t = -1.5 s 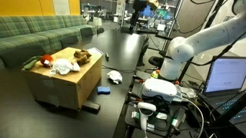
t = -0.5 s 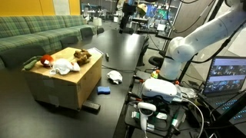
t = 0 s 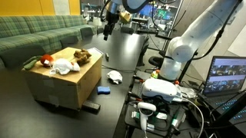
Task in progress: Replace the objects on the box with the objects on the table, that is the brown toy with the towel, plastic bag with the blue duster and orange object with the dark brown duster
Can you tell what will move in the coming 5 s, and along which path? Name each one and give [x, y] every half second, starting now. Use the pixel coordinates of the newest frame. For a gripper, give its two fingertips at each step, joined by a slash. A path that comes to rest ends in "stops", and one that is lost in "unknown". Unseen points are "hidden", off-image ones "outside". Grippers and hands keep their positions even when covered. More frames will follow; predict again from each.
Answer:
brown plush toy: [82, 56] [82, 56] [82, 56] [82, 56] [82, 57] [83, 57] [82, 56] [86, 51] [100, 45] [108, 53] [111, 62]
gripper: [109, 34]/[105, 40] [100, 37]/[94, 42] [89, 42]/[82, 47] [85, 47]/[78, 53] [85, 51]/[78, 56] [84, 53]/[80, 57] [82, 55]/[81, 56] [87, 47]/[86, 47] [100, 41]/[99, 42] [108, 49]/[108, 50] [111, 58]/[110, 59]

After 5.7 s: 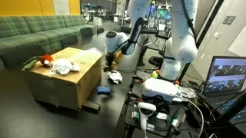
brown plush toy: [110, 69] [109, 74] [111, 83] stops
gripper: [110, 66]/[110, 66] [107, 66]/[106, 68] [107, 64]/[103, 69] [111, 59]/[107, 65] [117, 58]/[113, 63] [119, 63]/[115, 68] [119, 68]/[115, 72] [118, 69]/[114, 74] stops

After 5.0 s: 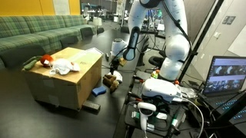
gripper: [116, 70]/[112, 75] [118, 69]/[114, 74] [118, 70]/[115, 75] [119, 72]/[116, 77] [119, 73]/[116, 78] [119, 73]/[116, 78] [120, 73]/[117, 78] [120, 72]/[117, 77] [118, 73]/[116, 78] [116, 74]/[115, 80] [113, 74]/[112, 80]

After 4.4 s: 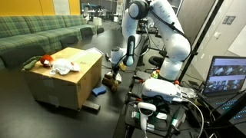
brown plush toy: [110, 82] [108, 83] [106, 84] stops
gripper: [117, 74]/[115, 80] [114, 74]/[113, 80] [109, 73]/[109, 80] [105, 70]/[105, 77] [105, 66]/[104, 73] [107, 63]/[106, 70] [110, 66]/[108, 72] [113, 70]/[111, 76] [109, 71]/[106, 75] [108, 68]/[105, 72] [110, 68]/[107, 73]

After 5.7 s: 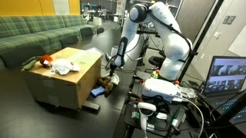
white crumpled cloth: [112, 79] [112, 78] [113, 78] [113, 77] [111, 68] [109, 60] [106, 51] [95, 43] [88, 45] [87, 50] [86, 53]
gripper: [113, 73]/[111, 78] [113, 73]/[111, 78] [112, 75]/[111, 77] [113, 76]/[112, 77] [111, 75]/[111, 75] [108, 61]/[108, 61] [104, 47]/[104, 47] [95, 38]/[95, 38] [88, 40]/[88, 40] [87, 46]/[87, 46] [90, 46]/[87, 48]

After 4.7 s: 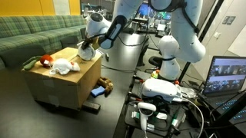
gripper: [88, 47]/[88, 47] [91, 44]/[86, 47] [95, 37]/[87, 42] [101, 42]/[95, 48] [105, 53]/[100, 60] [102, 57]/[99, 66] [104, 66]/[102, 75] [106, 76]/[105, 86] [108, 83]/[106, 92] [110, 85]/[109, 93] [105, 87]/[104, 95]

